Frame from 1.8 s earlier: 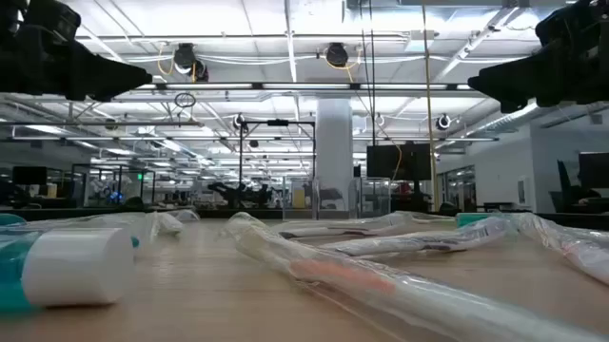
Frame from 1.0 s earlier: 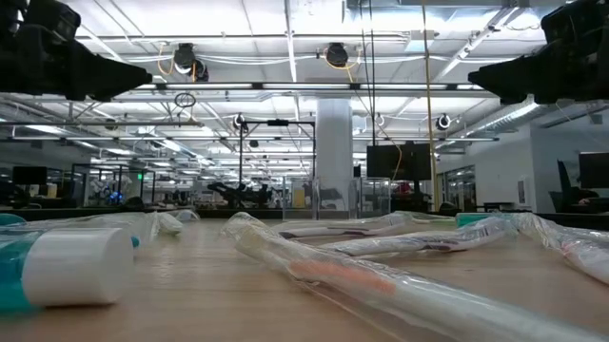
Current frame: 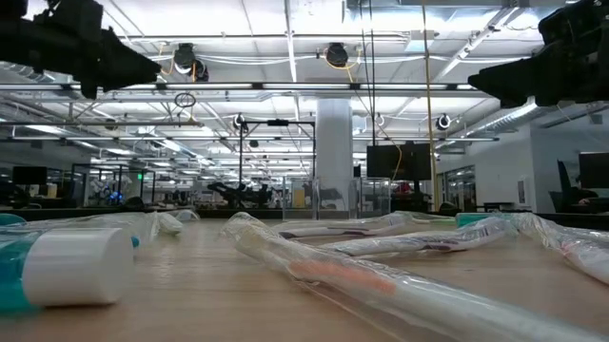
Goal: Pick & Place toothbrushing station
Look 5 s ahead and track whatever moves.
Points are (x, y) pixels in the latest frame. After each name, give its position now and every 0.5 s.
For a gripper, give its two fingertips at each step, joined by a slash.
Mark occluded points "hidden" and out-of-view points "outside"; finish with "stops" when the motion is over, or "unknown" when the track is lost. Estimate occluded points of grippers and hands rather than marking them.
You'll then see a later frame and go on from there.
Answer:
wrapped blue toothbrush: (171, 217) (171, 217) (171, 217) (171, 217) (171, 217) (171, 217) (171, 217) (172, 217) (173, 217) (183, 200) (228, 126)
robot's left gripper: (159, 77)/(163, 69) (185, 93)/(195, 90) (163, 159)/(175, 159) (158, 194)/(171, 194) (154, 219)/(167, 220) (160, 217)/(173, 219) (159, 216)/(173, 217) (156, 218)/(170, 219) (156, 227)/(164, 228) (181, 211)/(181, 211) (250, 89)/(250, 89)

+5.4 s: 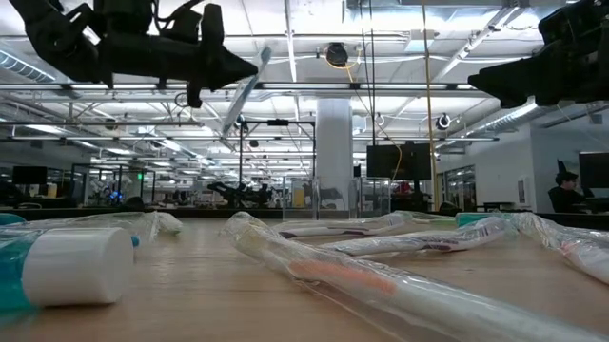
wrapped blue toothbrush: (245, 92) (291, 98) (312, 127) (307, 164) (301, 180) stops
robot's left gripper: (258, 67)/(258, 67) (305, 70)/(306, 70) (318, 108)/(318, 108) (322, 143)/(322, 143) (312, 157)/(312, 157) (308, 163)/(313, 163) (292, 130)/(305, 132) (281, 76)/(291, 70) (283, 77)/(292, 72) stops
robot's right gripper: (482, 84)/(472, 89) (482, 84)/(472, 89) (482, 84)/(472, 88) (482, 84)/(472, 88) (482, 83)/(472, 88) (481, 82)/(472, 87) (481, 79)/(471, 84) (478, 96)/(470, 101) (452, 113)/(450, 116) (434, 132)/(429, 132) (503, 191)/(495, 186)

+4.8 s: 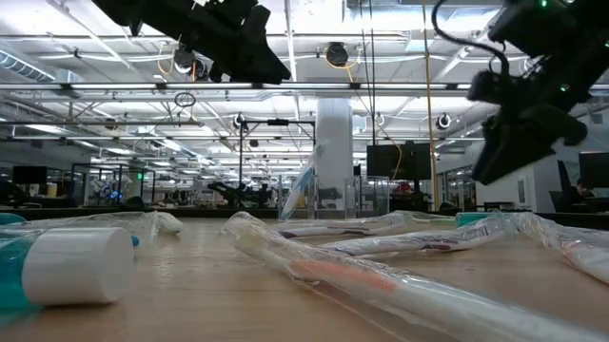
small teal mouthwash bottle: (493, 221) (490, 221) (486, 221) (479, 216) (405, 115) (332, 99) (338, 142) (336, 164) (330, 181) (327, 194) (328, 194)
robot's left gripper: (282, 80)/(291, 75) (282, 81)/(290, 76) (282, 81)/(290, 76) (282, 81)/(290, 76) (281, 82)/(289, 79) (237, 79)/(243, 76) (226, 91)/(230, 90) (227, 90)/(232, 88) (227, 89)/(232, 88) (227, 90)/(232, 88) (226, 94)/(231, 93)
robot's right gripper: (489, 181)/(481, 177) (522, 219)/(514, 211) (524, 224)/(519, 218) (507, 215)/(505, 213) (422, 117)/(420, 118) (355, 113)/(351, 109) (357, 139)/(350, 131) (350, 158)/(340, 152) (347, 172)/(334, 165) (323, 151)/(312, 137) (338, 127)/(335, 113)

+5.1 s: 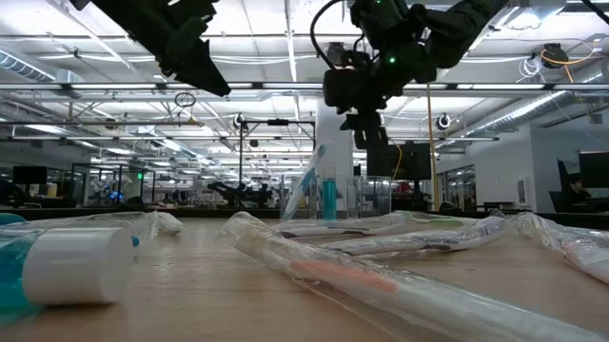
wrapped green toothbrush: (444, 223) (444, 223) (444, 223) (444, 223) (438, 213) (429, 200) (411, 159) (384, 108) (373, 123) (368, 162) (367, 170)
robot's left gripper: (226, 94)/(231, 93) (237, 83)/(240, 81) (250, 62)/(254, 57) (253, 56)/(258, 49) stops
robot's right gripper: (345, 126)/(343, 112) (387, 134)/(393, 131) (419, 187)/(426, 186) (422, 208)/(430, 206) (424, 226)/(429, 224) (421, 216)/(422, 216) (388, 119)/(388, 119) (379, 74)/(379, 74) (363, 102)/(363, 102) (367, 144)/(367, 144) (365, 147)/(369, 147)

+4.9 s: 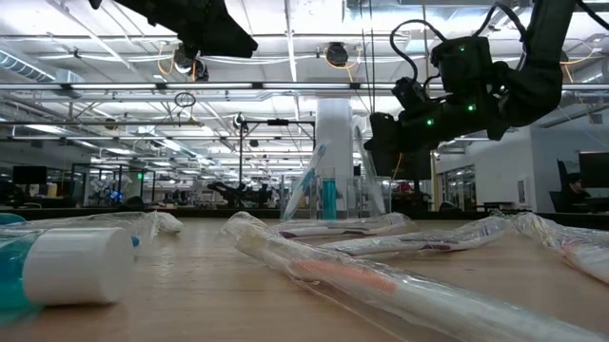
wrapped green toothbrush: (369, 169) (357, 176) stops
robot's left gripper: (253, 54)/(258, 47) (252, 58)/(257, 50) (253, 65)/(260, 53) outside outside outside outside (195, 125)/(212, 117) (161, 201)/(181, 202) (125, 205)/(148, 208) (114, 215)/(138, 219)
robot's right gripper: (366, 146)/(368, 146) (363, 139)/(373, 137) (368, 110)/(378, 110) (369, 112)/(378, 111) stops

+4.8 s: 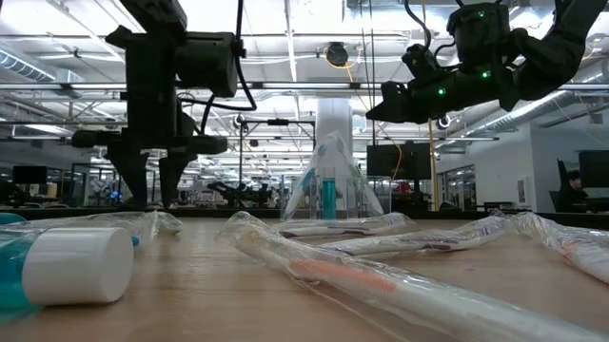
wrapped white toothbrush: (148, 224) (138, 224) (153, 216) (184, 202) (241, 146) (296, 102) (303, 146) (300, 169) stops
robot's left gripper: (134, 206)/(157, 208) (108, 221)/(130, 225) (145, 226)/(147, 226) (200, 207)/(201, 207) (271, 93)/(272, 93) (301, 75)/(301, 75) (309, 132)/(309, 132) (300, 160)/(301, 160) (300, 160)/(302, 161) (297, 158)/(307, 158) (278, 133)/(290, 131)
robot's right gripper: (368, 115)/(377, 115) (368, 115)/(377, 115) (368, 115)/(377, 115) (368, 115)/(377, 116) (368, 119)/(377, 120) (368, 119)/(377, 119) (368, 119)/(377, 120) (369, 122)/(378, 122) (369, 122)/(378, 122) (369, 123)/(378, 123) (375, 68)/(381, 74)

